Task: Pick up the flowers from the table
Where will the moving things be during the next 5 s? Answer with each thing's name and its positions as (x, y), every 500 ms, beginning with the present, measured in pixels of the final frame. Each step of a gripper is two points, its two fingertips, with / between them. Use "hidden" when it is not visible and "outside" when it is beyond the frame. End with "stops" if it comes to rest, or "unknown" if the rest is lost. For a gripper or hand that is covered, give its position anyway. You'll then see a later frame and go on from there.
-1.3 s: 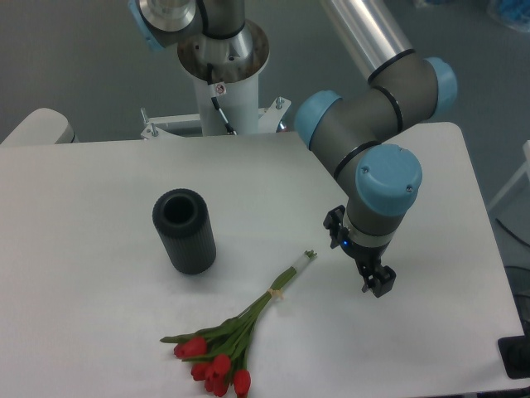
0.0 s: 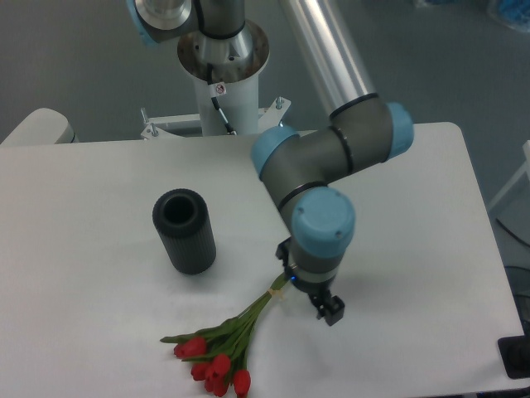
bouquet of red tulips: (234, 333) (234, 333) (234, 333) (234, 333) (234, 333) (237, 330) (257, 326) (280, 322) (292, 317) (305, 311) (306, 310)
gripper: (320, 314)/(291, 275) (287, 327)/(253, 294) (270, 332)/(235, 303) (265, 332)/(230, 304) (262, 334)/(229, 309) (253, 326)/(242, 318) (275, 320)/(265, 313) (309, 320)/(300, 314) (328, 305)/(319, 298) stops

